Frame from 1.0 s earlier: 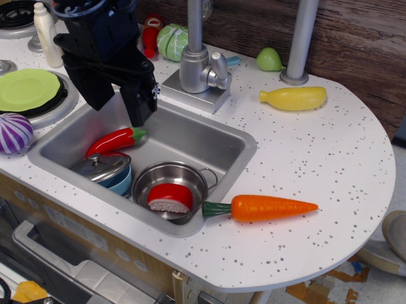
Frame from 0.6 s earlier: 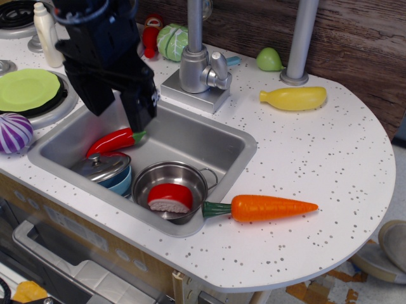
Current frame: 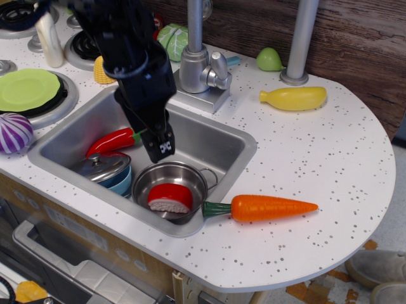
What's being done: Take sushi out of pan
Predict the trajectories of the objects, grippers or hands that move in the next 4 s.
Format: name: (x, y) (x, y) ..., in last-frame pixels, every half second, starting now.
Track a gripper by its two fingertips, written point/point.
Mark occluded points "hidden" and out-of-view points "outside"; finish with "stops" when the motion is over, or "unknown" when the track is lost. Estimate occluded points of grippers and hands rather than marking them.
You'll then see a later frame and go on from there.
red and white toy sushi: (170, 198) (170, 198) (170, 198) (170, 198) (172, 197) (162, 171) (148, 144) (137, 177) (134, 206)
black robot gripper: (143, 137)/(162, 160) (170, 166)/(177, 191) (170, 181)/(174, 205) (169, 187)/(172, 211) (167, 194)/(172, 208) (158, 164)/(166, 178) (141, 133)/(155, 148) (131, 169)/(146, 184) (129, 201)/(143, 216)

